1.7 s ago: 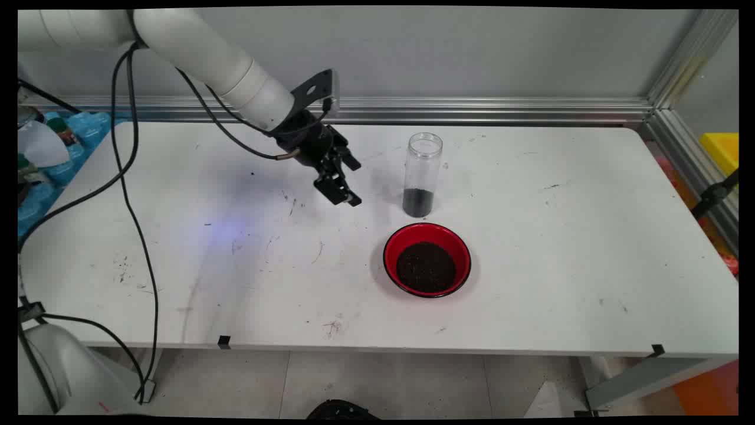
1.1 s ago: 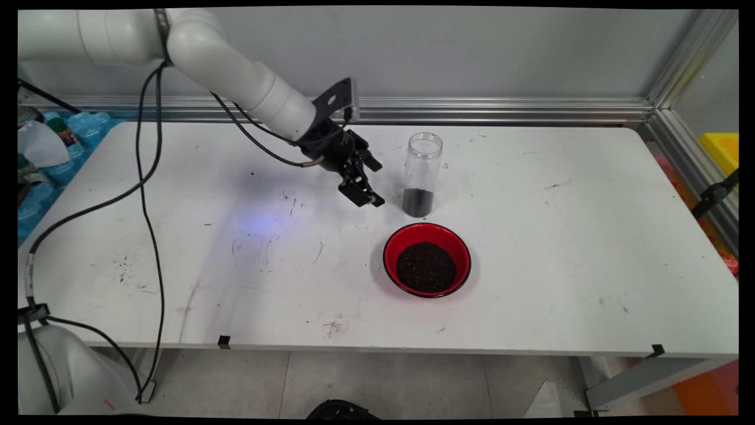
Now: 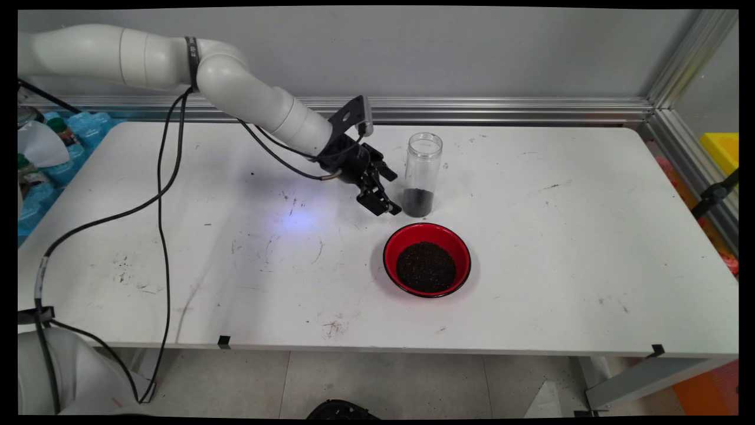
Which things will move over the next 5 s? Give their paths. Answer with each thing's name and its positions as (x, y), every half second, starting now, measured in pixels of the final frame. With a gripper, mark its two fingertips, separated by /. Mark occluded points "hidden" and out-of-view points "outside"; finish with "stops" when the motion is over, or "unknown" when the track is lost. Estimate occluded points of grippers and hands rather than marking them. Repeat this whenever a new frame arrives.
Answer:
clear plastic jar: (421, 175) (421, 175) (421, 175) (421, 175) (421, 174) (424, 171) (427, 167) (431, 156) (436, 135) (444, 119) (449, 107)
black robot gripper: (399, 210)/(395, 176) (406, 210)/(402, 177) (413, 209)/(408, 177) (419, 211)/(413, 178) (424, 212)/(418, 180) (426, 206)/(421, 179) (428, 201)/(424, 178) (431, 190)/(428, 167) (436, 171)/(435, 147) (443, 156)/(443, 129) (447, 144)/(449, 116)

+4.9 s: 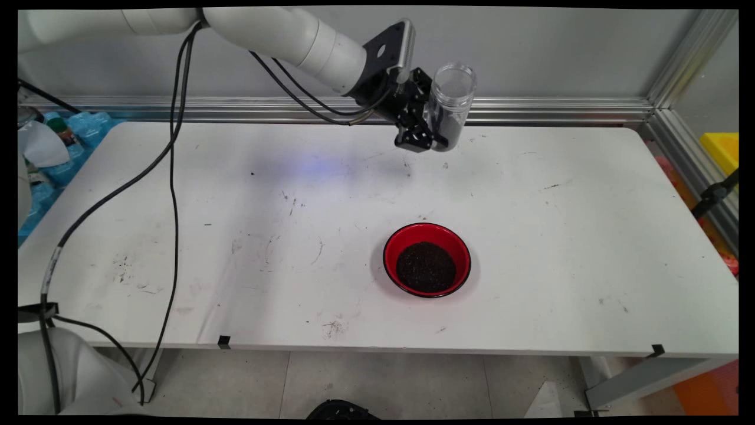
clear plastic jar: (449, 106) (448, 112) (446, 117) (446, 131) (447, 146) (447, 160) (444, 172) (446, 179) (450, 180) (453, 178) (455, 176)
black robot gripper: (447, 144)/(448, 116) (445, 143)/(451, 115) (443, 143)/(454, 113) (444, 148)/(457, 119) (446, 155)/(461, 126) (447, 161)/(465, 133) (448, 166)/(466, 141) (453, 170)/(469, 148) (461, 169)/(476, 148) (468, 167)/(482, 146) (472, 165)/(487, 145)

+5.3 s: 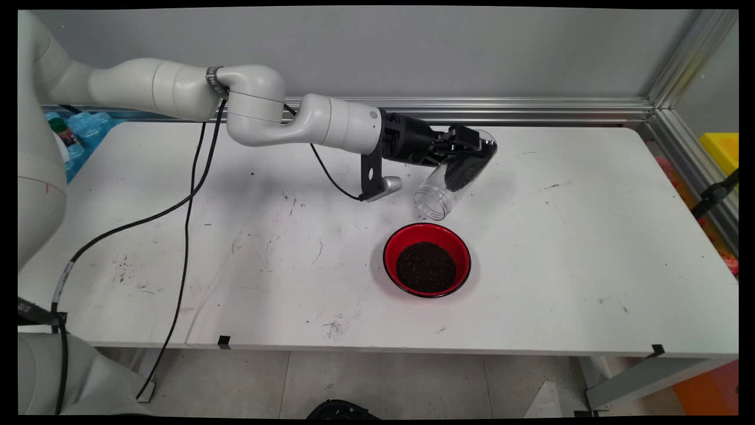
clear plastic jar: (457, 175) (462, 175) (467, 175) (472, 176) (475, 176) (479, 175) (481, 174) (480, 175) (477, 179) (474, 181) (472, 182)
black robot gripper: (475, 164)/(490, 145) (483, 165)/(497, 146) (490, 166)/(502, 148) (497, 166)/(507, 150) (500, 167)/(510, 151) (503, 167)/(514, 150) (506, 166)/(516, 149) (507, 167)/(517, 151) (504, 170)/(514, 155) (501, 173)/(510, 158) (499, 174)/(508, 160)

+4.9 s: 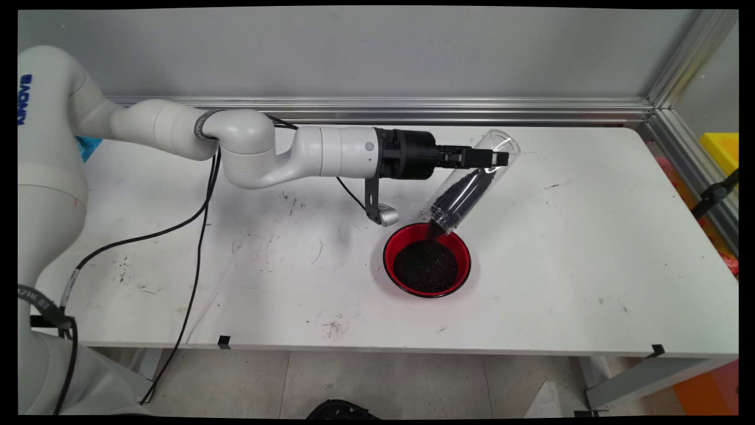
clear plastic jar: (472, 182) (469, 186) (466, 192) (465, 198) (465, 203) (467, 205) (470, 199) (474, 195) (476, 191) (476, 187) (475, 183)
black robot gripper: (499, 174)/(508, 159) (497, 177)/(506, 164) (494, 182)/(504, 171) (492, 187)/(503, 179) (491, 190)/(503, 186) (492, 191)/(505, 189) (494, 184)/(507, 182) (498, 179)/(509, 176) (499, 175)/(511, 172) (499, 172)/(511, 168) (499, 168)/(511, 164)

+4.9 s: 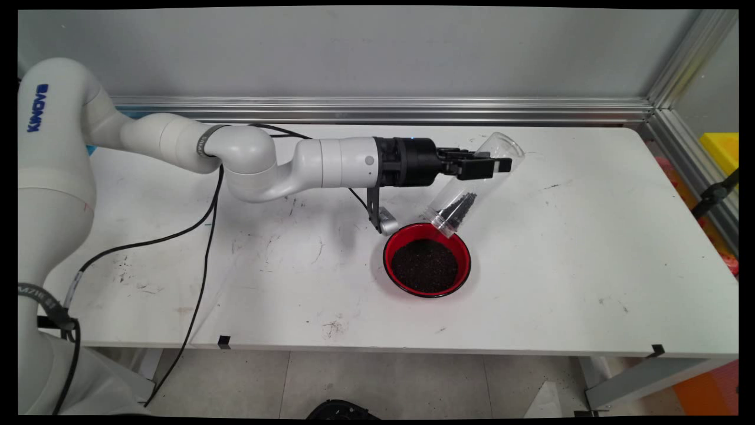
clear plastic jar: (475, 184) (475, 181) (470, 184) (464, 187) (461, 185) (465, 177) (466, 171) (463, 170) (459, 169) (464, 160) (480, 138)
black robot gripper: (499, 169)/(511, 165) (499, 165)/(511, 161) (496, 171)/(506, 163) (491, 175)/(500, 164) (486, 174)/(496, 160) (485, 166)/(499, 149) (483, 162)/(499, 143) (477, 165)/(496, 145) (472, 168)/(493, 145) (474, 167)/(496, 138) (484, 157)/(506, 122)

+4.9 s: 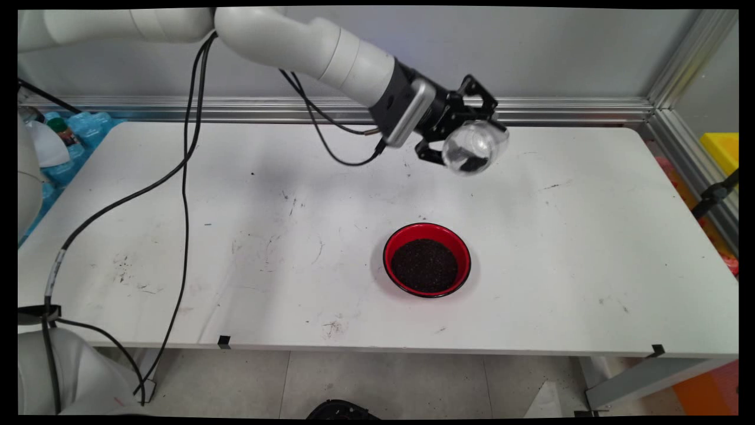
clear plastic jar: (475, 146) (491, 114) (492, 95) (480, 98) (468, 110) (456, 125) (445, 139) (439, 151) (434, 162) (430, 172) (429, 177)
black robot gripper: (481, 162)/(505, 127) (490, 145)/(508, 107) (488, 138)/(497, 101) (477, 146)/(477, 112) (467, 159)/(464, 126) (458, 171)/(454, 140) (449, 184)/(444, 155) (444, 192)/(439, 164) (438, 199)/(434, 174) (434, 206)/(430, 182) (432, 211)/(428, 186)

